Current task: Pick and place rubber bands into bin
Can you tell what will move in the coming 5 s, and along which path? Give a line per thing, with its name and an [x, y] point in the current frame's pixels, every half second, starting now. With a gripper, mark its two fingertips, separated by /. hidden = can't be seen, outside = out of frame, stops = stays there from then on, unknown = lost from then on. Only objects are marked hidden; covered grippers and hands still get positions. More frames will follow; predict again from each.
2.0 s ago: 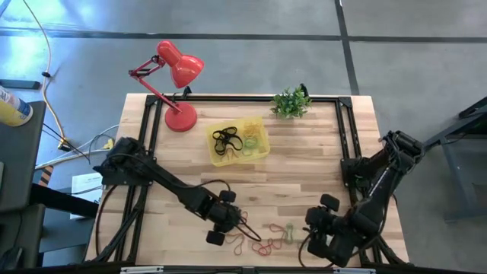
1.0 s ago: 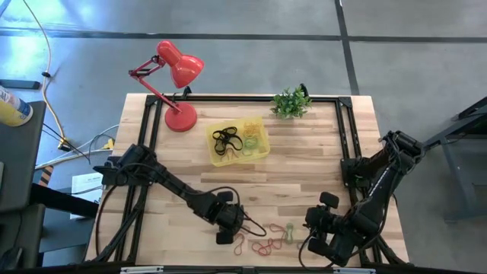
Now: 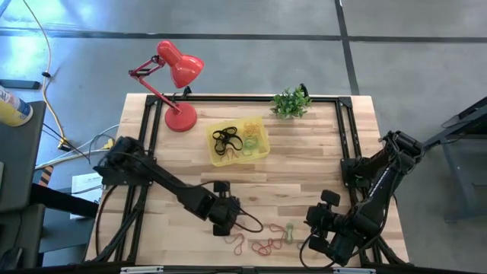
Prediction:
robot's left gripper: [232, 207]/[232, 207] [228, 183]/[228, 183] [227, 153]/[227, 153] [226, 137]/[226, 137] [225, 148]/[225, 148] [221, 156]/[222, 157] [231, 157]/[230, 169] [240, 185]/[236, 198] [237, 194]/[232, 206] stops
robot's right gripper: [305, 220]/[307, 212] [304, 218]/[306, 211] [302, 217]/[304, 209] [301, 217]/[304, 209] [300, 215]/[302, 207] [298, 212]/[301, 204] [299, 216]/[302, 208] [290, 230]/[292, 223] [291, 226]/[294, 219] [290, 230]/[292, 223] [290, 230]/[292, 226]

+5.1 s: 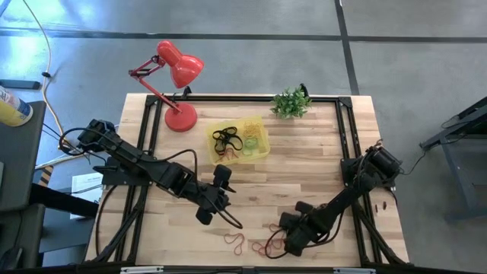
robot's left gripper: [235, 192]/[230, 203] [234, 192]/[229, 202] [227, 187]/[223, 196] [220, 180]/[216, 190] [216, 181]/[213, 191] [211, 182]/[210, 193] [211, 182]/[210, 193] [214, 188]/[211, 199] [226, 207]/[221, 217] [236, 230]/[230, 239] [246, 243]/[239, 251]
robot's right gripper: [290, 230]/[291, 226] [290, 223]/[290, 223] [284, 197]/[284, 197] [268, 157]/[268, 157] [256, 130]/[256, 130] [251, 140]/[251, 140] [249, 146]/[250, 144] [245, 146]/[248, 138] [268, 161]/[271, 152] [285, 199]/[287, 191] [293, 214]/[295, 205]

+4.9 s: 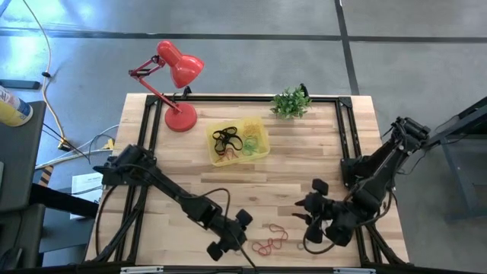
red rubber band: [235, 243] hidden hidden [237, 242] [240, 241] [242, 241] [245, 240] [245, 239] hidden hidden hidden
robot's left gripper: [245, 241]/[238, 249] [241, 245]/[233, 251] [243, 236]/[235, 243] [246, 233]/[240, 241] [250, 233]/[244, 241] [245, 226]/[239, 234] [242, 229]/[242, 230] [247, 227]/[247, 227] [263, 217]/[263, 217] [262, 176]/[262, 176] [256, 140]/[256, 140]

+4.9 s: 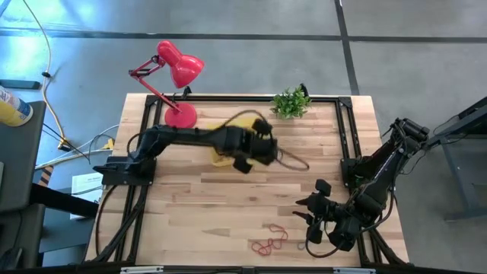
robot's left gripper: [259, 145]/[259, 145] [243, 136]/[243, 136] [230, 149]/[230, 149] [232, 151]/[231, 152] [234, 150]/[232, 155] [253, 190]/[250, 195] [257, 215]/[254, 219] [257, 210]/[255, 215] [254, 212]/[251, 217] [240, 207]/[237, 212] [229, 203]/[227, 208]
robot's right gripper: [293, 211]/[295, 203] [293, 210]/[295, 202] [292, 208]/[294, 200] [290, 206]/[293, 198] [290, 206]/[293, 198] [293, 211]/[294, 203] [297, 227]/[297, 219] [288, 251]/[288, 243] [284, 247]/[283, 240] [282, 242]/[280, 235] [280, 238]/[278, 231]

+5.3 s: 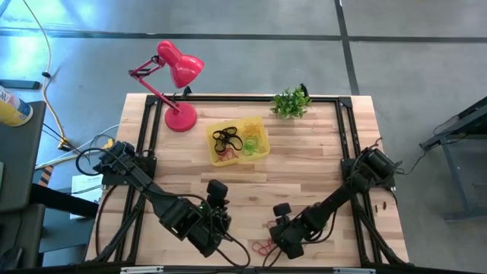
red rubber band: [276, 232] [275, 231] [275, 231] hidden hidden [274, 219] [270, 204] [263, 178] [254, 165] [242, 161] [231, 156]
robot's left gripper: [228, 201]/[226, 206] [228, 201]/[227, 206] [227, 200]/[225, 205] [226, 199]/[224, 204] [223, 196]/[222, 201] [219, 187]/[218, 192] [217, 184]/[216, 190] [217, 184]/[216, 190] [206, 188]/[206, 194] [197, 192]/[197, 198] [196, 193]/[196, 199]
robot's right gripper: [279, 237]/[277, 230] [278, 232]/[276, 225] [279, 233]/[277, 226] [279, 230]/[279, 229] [276, 223]/[276, 222] [273, 214]/[273, 214] [270, 198]/[270, 198] [263, 170]/[263, 170] [251, 141]/[251, 141] [237, 127]/[237, 127] [228, 137]/[228, 137]

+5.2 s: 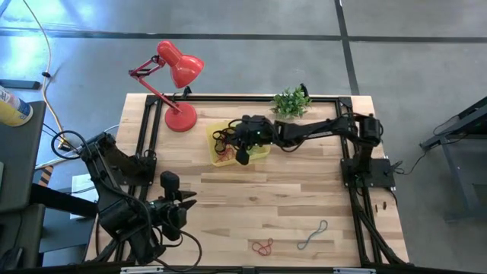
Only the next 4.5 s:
robot's left gripper: [196, 193]/[196, 199] [196, 193]/[196, 199] [197, 192]/[197, 198] [198, 191]/[198, 197] [198, 191]/[198, 197] [199, 193]/[199, 199] [201, 190]/[201, 196] [209, 190]/[208, 196] [223, 216]/[220, 221] [224, 216]/[221, 221]
robot's right gripper: [226, 141]/[226, 141] [228, 147]/[228, 147] [228, 157]/[229, 150] [225, 190]/[224, 182] [228, 208]/[227, 200] [228, 209]/[227, 202] [227, 207]/[226, 199] [230, 212]/[228, 204] [243, 224]/[241, 218] [243, 218]/[241, 212]

